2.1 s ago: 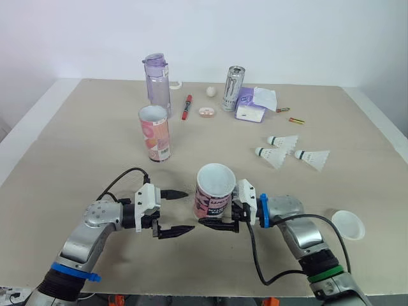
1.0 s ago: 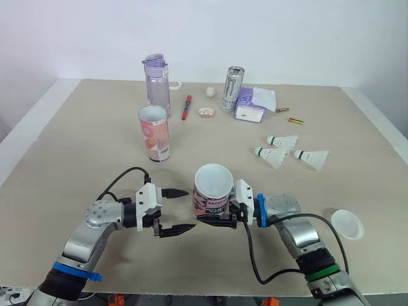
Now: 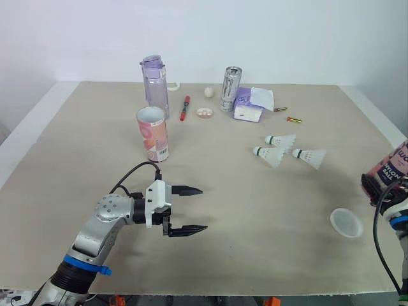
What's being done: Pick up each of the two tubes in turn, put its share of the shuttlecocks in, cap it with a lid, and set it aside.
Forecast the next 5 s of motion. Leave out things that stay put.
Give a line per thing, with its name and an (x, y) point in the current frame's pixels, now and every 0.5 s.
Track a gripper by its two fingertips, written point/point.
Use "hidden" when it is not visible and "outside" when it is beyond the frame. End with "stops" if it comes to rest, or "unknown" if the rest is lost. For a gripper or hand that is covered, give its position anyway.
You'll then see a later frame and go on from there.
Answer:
pink nylon ball tube with white lid: (395, 169) (395, 174) (395, 178) stops
left gripper: (203, 192)/(208, 227) (202, 193)/(207, 228) (201, 194)/(206, 229) (200, 195)/(204, 229) (198, 188)/(204, 221) (178, 176)/(190, 201) (147, 164)/(168, 178) (132, 155)/(157, 161) (139, 151)/(161, 158) (144, 147)/(166, 155) (152, 140)/(173, 149)
right gripper: (379, 167)/(362, 177) (379, 173)/(361, 183) (379, 180)/(360, 190) (390, 199)/(362, 203) (327, 190)/(305, 204) (264, 173)/(252, 197) (235, 165)/(227, 189) (218, 159)/(212, 183) (218, 156)/(211, 181) (219, 155)/(211, 179) (221, 154)/(213, 178)

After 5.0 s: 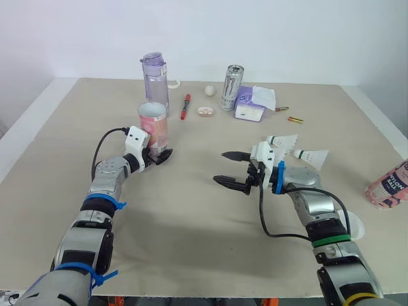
open pink shuttlecock tube: (154, 129) (157, 132) (157, 141) (186, 169) (199, 180) (204, 179) (206, 179) (207, 179) stops
white shuttlecock with green band: (272, 156) (272, 156) (272, 156) (272, 156) (272, 156) (272, 156) (272, 156) (272, 156) (272, 156) (273, 156) (280, 143)
left gripper: (152, 140)/(173, 149) (154, 140)/(173, 147) (154, 149)/(172, 159) (180, 178)/(187, 194) (191, 188)/(193, 206) (193, 185)/(193, 203) (194, 184)/(194, 201) (195, 184)/(195, 201) stops
right gripper: (221, 154)/(213, 178) (222, 154)/(214, 178) (222, 155)/(214, 180) (229, 175)/(224, 206) (232, 181)/(228, 214) (234, 178)/(228, 209) (250, 169)/(239, 193) (276, 156)/(257, 169) (284, 153)/(263, 161) (275, 154)/(262, 157) (275, 143)/(268, 146)

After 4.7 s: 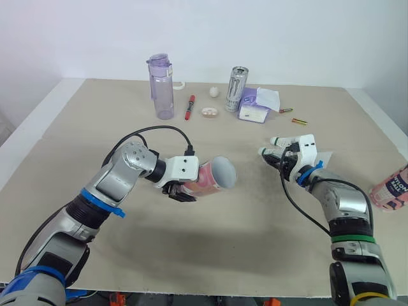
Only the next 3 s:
white shuttlecock with green band: (275, 156) (284, 135) (252, 153) (242, 158) (232, 163) (221, 168) (221, 168)
right gripper: (270, 153)/(263, 155) (277, 137)/(271, 140) (247, 159)/(244, 166) (277, 155)/(266, 162) (306, 151)/(288, 158) (336, 147)/(310, 154) (336, 155)/(310, 159)

